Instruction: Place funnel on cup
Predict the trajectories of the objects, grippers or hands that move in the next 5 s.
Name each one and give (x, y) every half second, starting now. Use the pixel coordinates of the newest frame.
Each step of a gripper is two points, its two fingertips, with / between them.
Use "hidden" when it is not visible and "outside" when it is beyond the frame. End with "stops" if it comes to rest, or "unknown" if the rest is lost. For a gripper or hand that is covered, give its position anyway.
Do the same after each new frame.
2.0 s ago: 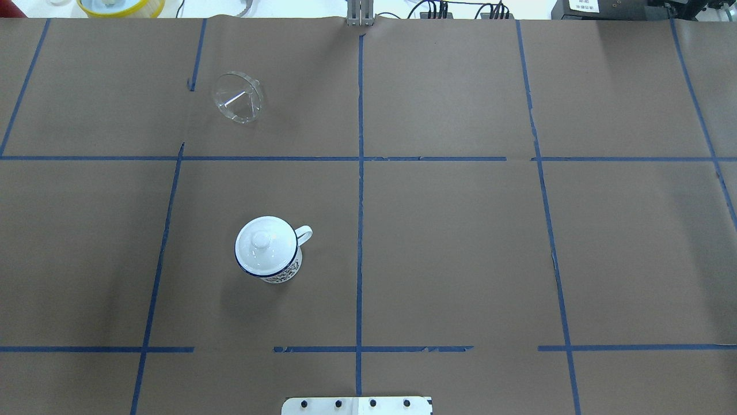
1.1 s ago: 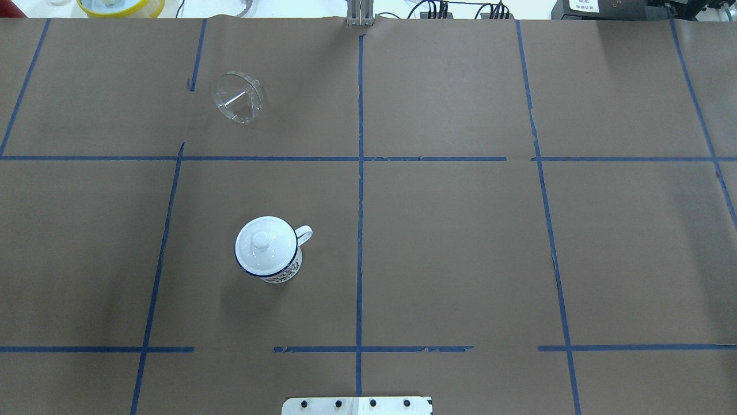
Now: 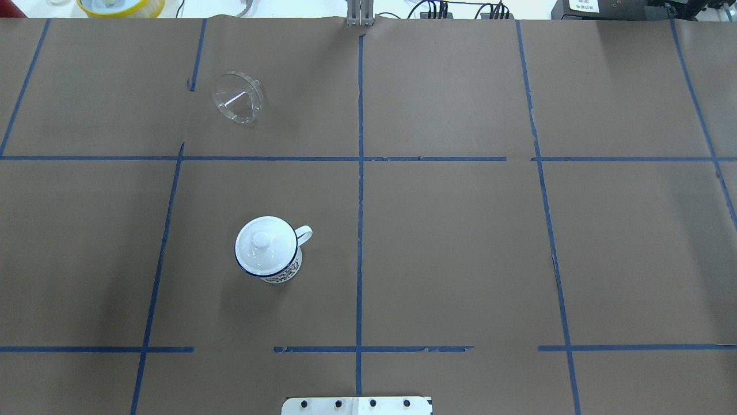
white round lid: (266, 246) (266, 246) (266, 246) (266, 246) (266, 246) (266, 246) (266, 246) (266, 246) (265, 246) (262, 246) (250, 245)
robot's left gripper: outside outside (76, 134)/(123, 131) (182, 168)/(230, 161) (215, 208)/(265, 204) (232, 232)/(276, 229) (241, 237)/(272, 235) (244, 240)/(275, 237) (249, 240)/(270, 238) (251, 239)/(270, 238) (238, 237)/(258, 235)

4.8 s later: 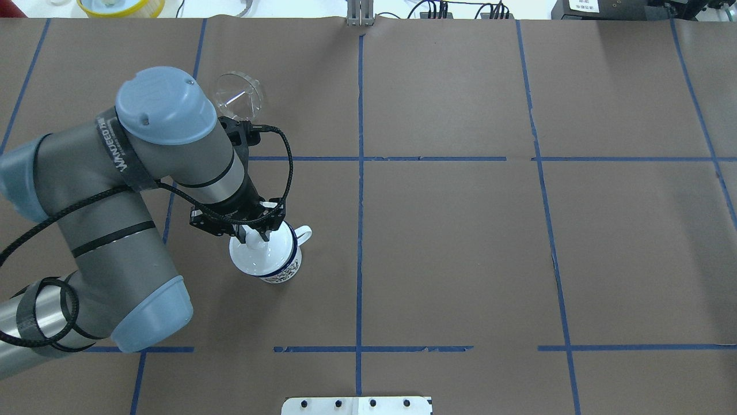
white round lid: (260, 246) (238, 245) (215, 245) (197, 246) (197, 251) (197, 257) stops
robot's left gripper: (247, 239)/(267, 237) (225, 226)/(246, 224) (200, 230)/(221, 227) (176, 241)/(196, 239) (174, 249)/(192, 247) (183, 253)/(200, 251) (183, 256)/(200, 254) (183, 257)/(200, 254) (170, 255)/(211, 250) (154, 223)/(201, 212) (150, 171)/(186, 142)

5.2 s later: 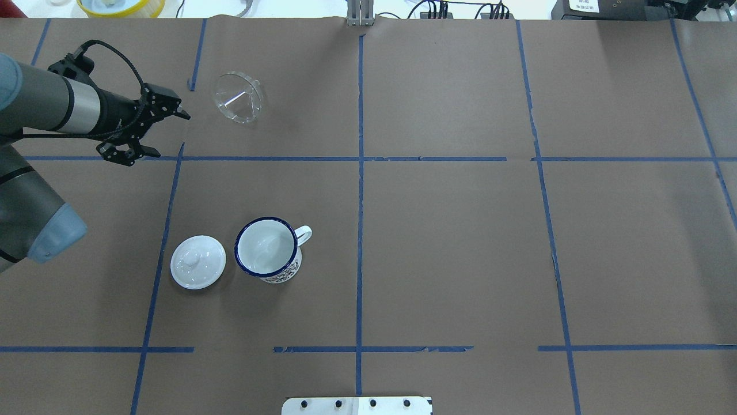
clear glass funnel: (237, 98) (237, 98) (237, 98) (237, 98) (237, 98) (237, 98) (236, 97) (238, 87) (242, 72) (247, 109) (251, 167)
robot's left gripper: (159, 154)/(187, 120) (183, 96)/(196, 54) (201, 91)/(208, 49) (212, 97)/(218, 56) (221, 96)/(227, 57) (229, 92)/(235, 57) (233, 82)/(236, 67) (236, 72)/(236, 70) (242, 39)/(243, 37) (253, 60)/(253, 58) (270, 145)/(271, 144)

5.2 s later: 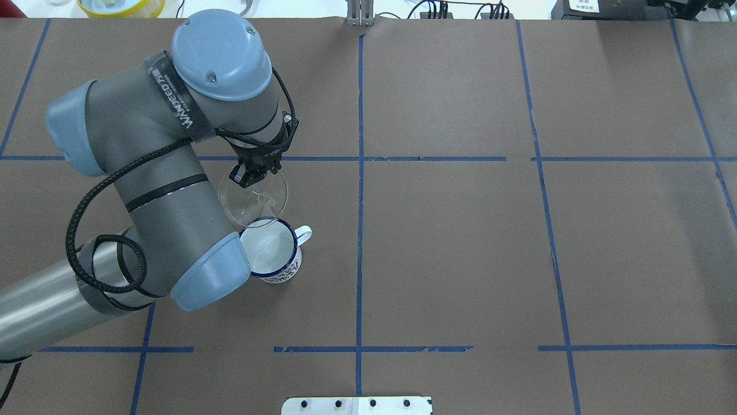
clear glass funnel: (253, 197) (259, 216) (264, 238) (264, 244) stops
robot's left gripper: (273, 169)/(274, 167) (277, 186)/(279, 185) (283, 219)/(285, 218) (285, 224)/(287, 223) (286, 227)/(288, 225) (280, 232)/(295, 221) (253, 196)/(290, 178) (145, 114)/(197, 104) outside/(8, 57) outside outside

